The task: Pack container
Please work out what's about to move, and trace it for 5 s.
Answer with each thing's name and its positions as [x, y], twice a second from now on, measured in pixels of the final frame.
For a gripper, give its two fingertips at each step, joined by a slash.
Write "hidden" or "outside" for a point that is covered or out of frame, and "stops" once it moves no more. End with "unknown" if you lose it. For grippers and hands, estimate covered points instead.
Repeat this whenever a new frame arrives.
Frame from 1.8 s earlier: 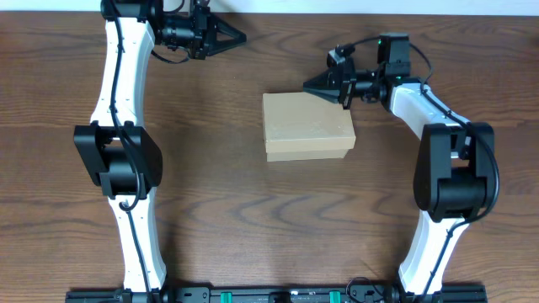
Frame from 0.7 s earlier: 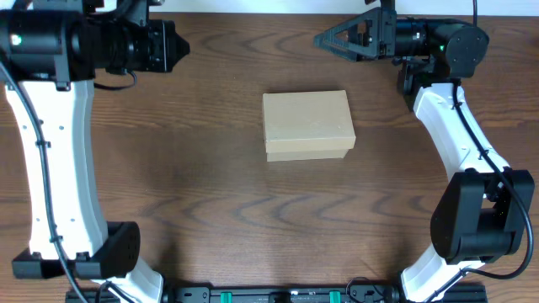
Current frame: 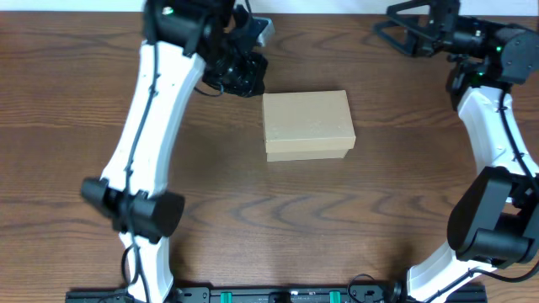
robot's left gripper: [260, 91]/[260, 91] [276, 107]/[276, 108] [294, 124]/[295, 124] [294, 129]/[295, 130] [296, 129]/[297, 129] [297, 139]/[298, 139] [298, 130]/[304, 132] [265, 80]/[275, 83] [174, 46]/[190, 49] [120, 61]/[156, 66] [55, 95]/[135, 103]
robot's right gripper: [387, 11]/[374, 29] [430, 6]/[414, 24] [439, 5]/[422, 24] [439, 5]/[423, 24] [448, 5]/[431, 24] [449, 5]/[432, 24] [448, 5]/[432, 24] [449, 6]/[432, 24] [459, 6]/[442, 24] stops

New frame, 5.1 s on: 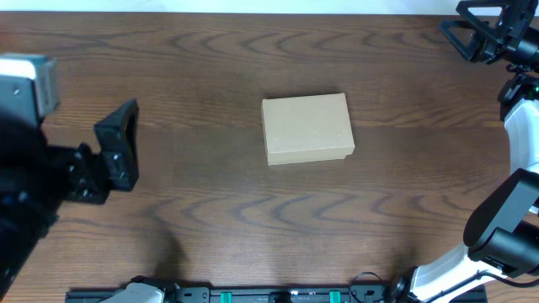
robot's left gripper: [50, 100]/[131, 108] [36, 113]/[120, 122] [31, 82]/[118, 90] outside/[59, 30] [47, 101]/[124, 107] [77, 133]/[147, 140] [88, 158]/[153, 163] [85, 161]/[143, 158] [85, 164]/[136, 156] [92, 164]/[142, 156] [121, 173]/[165, 168]

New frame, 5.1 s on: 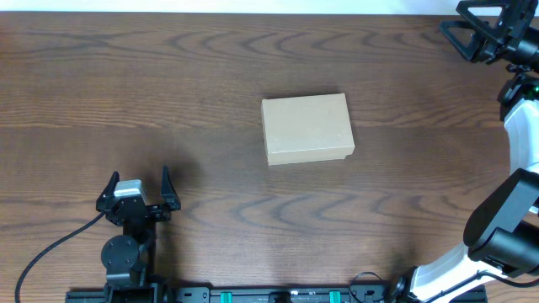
robot's right gripper: [459, 5]/[441, 25] [459, 5]/[441, 25] [459, 5]/[441, 25] [459, 5]/[441, 25] [459, 5]/[441, 25] [433, 32]/outside [423, 75]/outside [401, 149]/[463, 68] [395, 176]/[467, 102] [369, 210]/[429, 161] [352, 199]/[403, 163]

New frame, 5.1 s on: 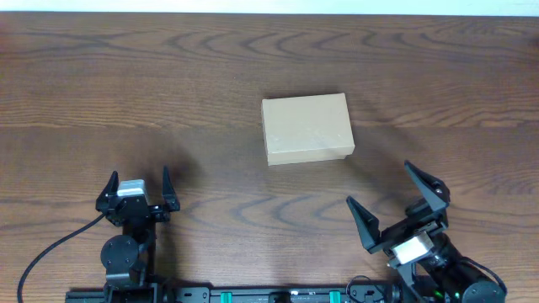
robot's right gripper: [351, 198]/[401, 164] [347, 195]/[388, 173] [344, 192]/[374, 178] [339, 196]/[365, 175] [347, 185]/[391, 159] [358, 179]/[401, 164] [371, 173]/[416, 165] stops

